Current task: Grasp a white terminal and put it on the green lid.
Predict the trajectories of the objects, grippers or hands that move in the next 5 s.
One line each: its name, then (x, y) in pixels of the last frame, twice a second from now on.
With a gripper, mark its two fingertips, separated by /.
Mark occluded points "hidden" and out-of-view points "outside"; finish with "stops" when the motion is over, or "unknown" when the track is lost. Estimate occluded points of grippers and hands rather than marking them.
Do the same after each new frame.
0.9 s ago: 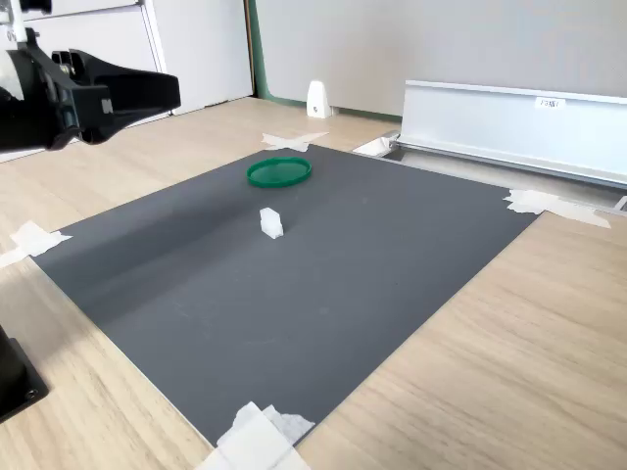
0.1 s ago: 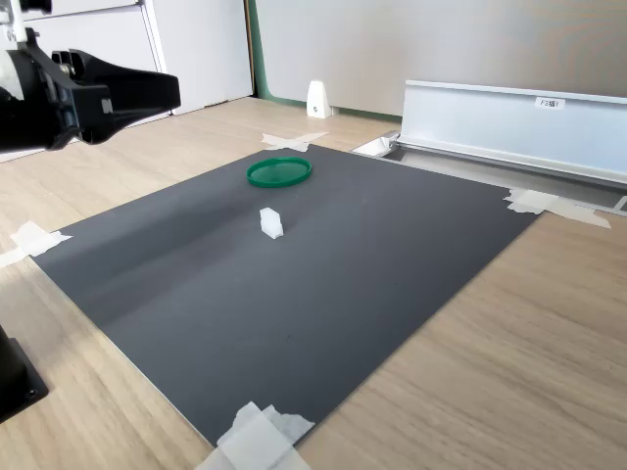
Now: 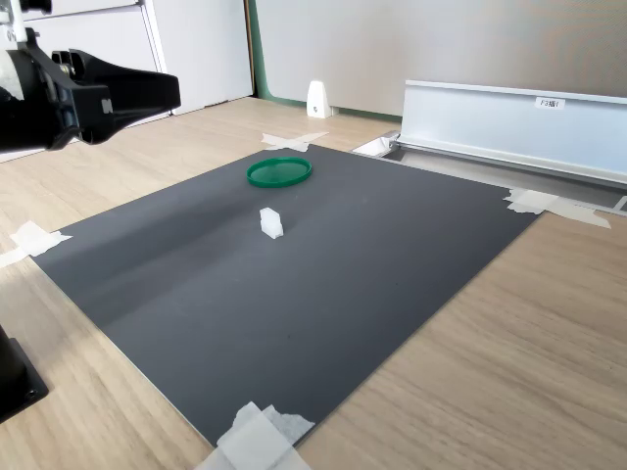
black robot gripper: (175, 90)/(179, 93) (161, 88)/(165, 91) (139, 37)/(143, 39) (153, 74)/(160, 75) (167, 111)/(176, 111) (185, 141)/(202, 144) (208, 161)/(242, 171) (232, 181)/(283, 198) (239, 198)/(296, 216) (241, 215)/(291, 231) (251, 221)/(285, 232)

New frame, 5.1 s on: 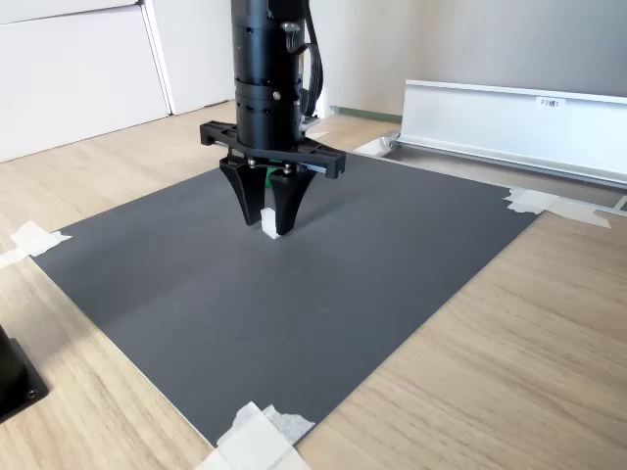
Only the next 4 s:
white terminal block: (271, 223) (272, 179) (275, 145) (286, 156) (289, 163) stops
black robot gripper: (254, 222)/(283, 232) (255, 177)/(283, 184) (260, 148)/(285, 151) (265, 153)/(297, 157) (263, 125)/(301, 130) (276, 62)/(298, 65) (277, 23)/(285, 25) (230, 81)/(234, 83) (206, 69)/(210, 71)

